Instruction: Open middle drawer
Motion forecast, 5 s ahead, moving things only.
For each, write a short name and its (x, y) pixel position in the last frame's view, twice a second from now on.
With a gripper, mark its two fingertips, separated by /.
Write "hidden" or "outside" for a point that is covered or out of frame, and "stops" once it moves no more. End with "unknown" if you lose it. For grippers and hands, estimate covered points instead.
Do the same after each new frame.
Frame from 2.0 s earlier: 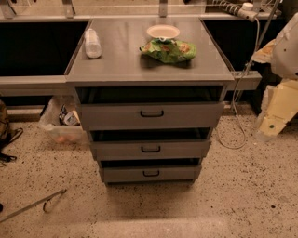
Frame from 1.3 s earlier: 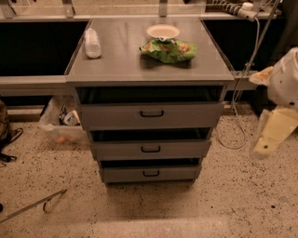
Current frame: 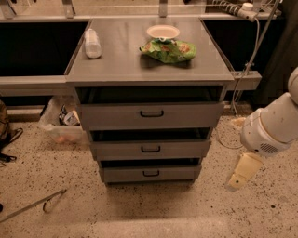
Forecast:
robot gripper: (230, 121)/(230, 189) (215, 137)/(213, 201) (199, 144)/(193, 199) (189, 147)/(179, 193) (189, 151)/(179, 196) (187, 148)/(176, 192) (185, 139)/(172, 180) (181, 137)/(169, 175) (180, 135)/(169, 173) (173, 135)/(165, 173) (163, 136)/(162, 175)

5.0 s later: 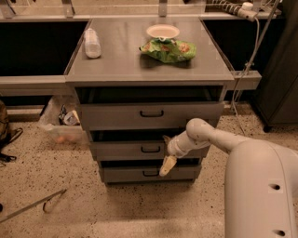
grey drawer with black handle: (151, 146) (151, 150) (151, 152) (151, 152) (151, 152) (151, 152) (151, 152) (151, 154) (151, 155) (151, 159) (151, 160)
robot gripper: (163, 136)/(162, 175) (162, 147)/(166, 183) (162, 151)/(166, 186) (160, 149)/(165, 185) (156, 144)/(162, 182) (157, 146)/(163, 183) (158, 147)/(164, 184) (159, 152)/(166, 189) (158, 154)/(165, 192) (159, 159)/(167, 197) (159, 161)/(168, 198)

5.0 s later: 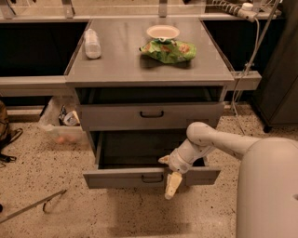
grey drawer with black handle: (151, 160) (151, 162) (152, 165) (152, 167) (152, 167) (152, 167) (152, 168) (152, 170) (152, 172) (152, 174) (152, 176)
robot gripper: (159, 161)/(168, 198) (158, 166)/(168, 204) (161, 173)/(172, 216) (166, 180)/(176, 225) (165, 179)/(176, 223) (158, 176)/(171, 217) (156, 178)/(169, 220) (157, 182)/(170, 225) (158, 187)/(171, 230) (157, 192)/(174, 236) (157, 202)/(176, 236)

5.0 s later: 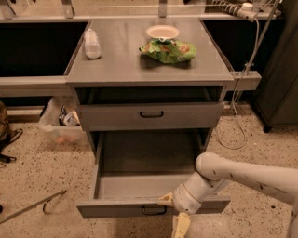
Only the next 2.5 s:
robot gripper: (157, 202)/(176, 236) (154, 197)/(173, 236) (151, 193)/(169, 236) (150, 192)/(168, 236) (150, 197)/(170, 236) (155, 207)/(177, 236)

